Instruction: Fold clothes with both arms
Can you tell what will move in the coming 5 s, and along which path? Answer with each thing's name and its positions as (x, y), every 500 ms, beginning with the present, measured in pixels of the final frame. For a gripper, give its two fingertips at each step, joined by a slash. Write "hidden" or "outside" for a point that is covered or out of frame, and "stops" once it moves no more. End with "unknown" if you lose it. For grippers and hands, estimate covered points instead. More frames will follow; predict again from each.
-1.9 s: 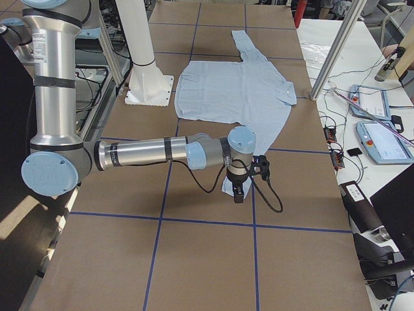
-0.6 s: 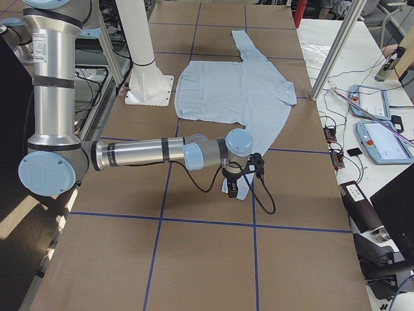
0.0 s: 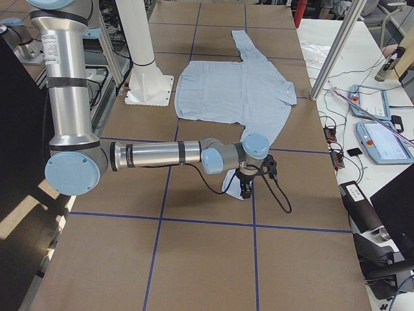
robot's right gripper: (239, 174)/(242, 194) (247, 174)/(253, 192) (244, 185)/(249, 202) (242, 190)/(247, 205) (242, 194)/(245, 204) (244, 195)/(244, 195) (244, 182)/(244, 182) (248, 145)/(248, 145) (255, 98)/(255, 98) (262, 71)/(262, 71) (260, 62)/(260, 62)

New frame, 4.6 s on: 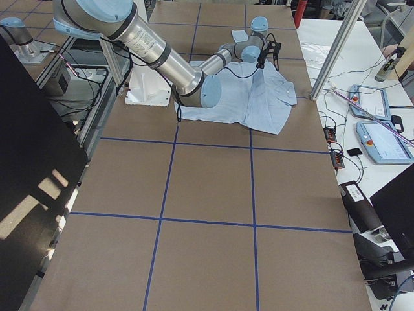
robot's left gripper: outside outside outside outside/(240, 0) (245, 2)/(245, 6) (244, 14)/(243, 18) (237, 22)/(236, 25) (235, 27)/(234, 30) (233, 27)/(233, 31) stops
robot's right gripper: (262, 69)/(262, 69) (260, 62)/(260, 62) (259, 61)/(259, 61) (258, 51)/(256, 58) (257, 48)/(253, 60) (255, 57)/(250, 69) (252, 65)/(248, 77) (252, 67)/(247, 79) (251, 67)/(246, 79) (251, 74)/(246, 87) (251, 79)/(246, 92)

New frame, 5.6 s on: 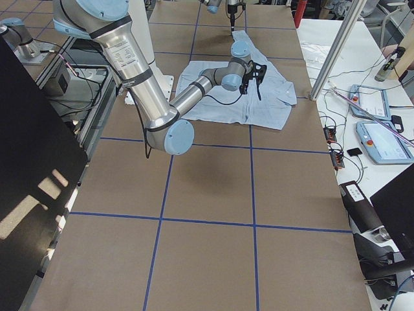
robot's left gripper: (232, 29)/(232, 32) (232, 30)/(232, 32) (232, 31)/(231, 33) (231, 32)/(231, 32) (243, 33)/(243, 33) (258, 56)/(258, 56) (258, 80)/(258, 80) (252, 89)/(252, 89) (248, 87)/(253, 88) (242, 77)/(246, 78) (234, 69)/(237, 70)
robot's right gripper: (251, 80)/(246, 93) (251, 80)/(246, 93) (251, 81)/(246, 94) (251, 80)/(246, 93) (251, 81)/(246, 94) (256, 92)/(251, 106) (259, 103)/(254, 118) (260, 107)/(254, 122) (259, 107)/(254, 123) (240, 105)/(235, 119) (210, 104)/(203, 116)

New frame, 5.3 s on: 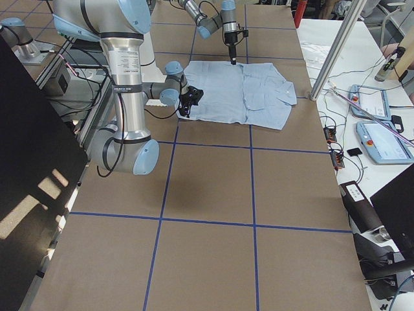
robot's left gripper: (233, 65)/(234, 66) (232, 63)/(234, 64) (232, 63)/(234, 64) (232, 63)/(234, 64) (232, 63)/(234, 65) (231, 64)/(233, 65) (217, 66)/(220, 68) (202, 62)/(204, 67) (195, 62)/(197, 68) (191, 64)/(193, 69) (191, 64)/(193, 69)
robot's right gripper: (197, 106)/(189, 117) (189, 111)/(180, 121) (186, 115)/(181, 121) (185, 115)/(180, 121) (182, 116)/(181, 117) (180, 115)/(180, 115) (178, 118)/(178, 118) stops

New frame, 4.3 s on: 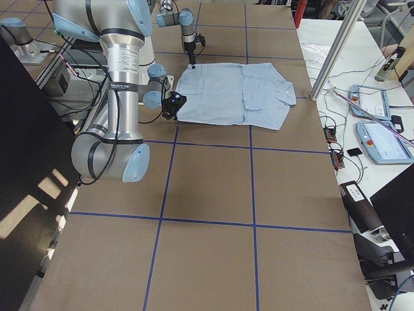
light blue shirt: (234, 95) (234, 95) (234, 95) (234, 95) (233, 94) (232, 94) (234, 93) (239, 93) (244, 94) (250, 94) (255, 95)
robot's left gripper: (192, 63)/(194, 69) (191, 64)/(193, 69) (191, 64)/(192, 68) (191, 65)/(192, 67) (190, 65)/(190, 65) (187, 60)/(187, 60) (189, 55)/(189, 55) (207, 48)/(207, 48) (227, 42)/(227, 42) (240, 43)/(240, 43) (254, 49)/(254, 49)
robot's right gripper: (176, 120)/(176, 120) (176, 119)/(176, 119) (176, 119)/(176, 119) (176, 119)/(176, 119) (176, 118)/(176, 118) (175, 113)/(175, 113) (181, 106)/(181, 106) (197, 99)/(197, 99) (219, 96)/(218, 96) (237, 94)/(237, 94) (253, 101)/(253, 101)

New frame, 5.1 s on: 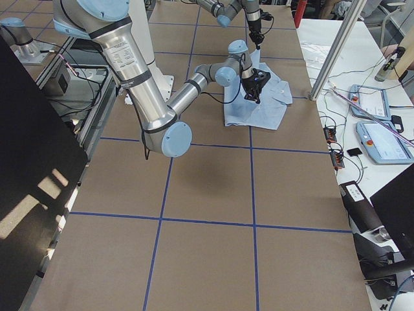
robot's left gripper: (258, 50)/(258, 50) (264, 55)/(264, 55) (266, 58)/(267, 58) (266, 59)/(266, 59) (265, 58)/(267, 59) (264, 56)/(267, 57) (264, 55)/(266, 56) stops
robot's right gripper: (258, 103)/(258, 103) (269, 111)/(269, 111) (271, 115)/(271, 115) (271, 116)/(271, 116) (274, 110)/(269, 117) (262, 103)/(254, 114) (244, 114)/(234, 124) (235, 116)/(226, 126) (232, 118)/(223, 127) (231, 120)/(225, 126) (228, 121)/(228, 121)

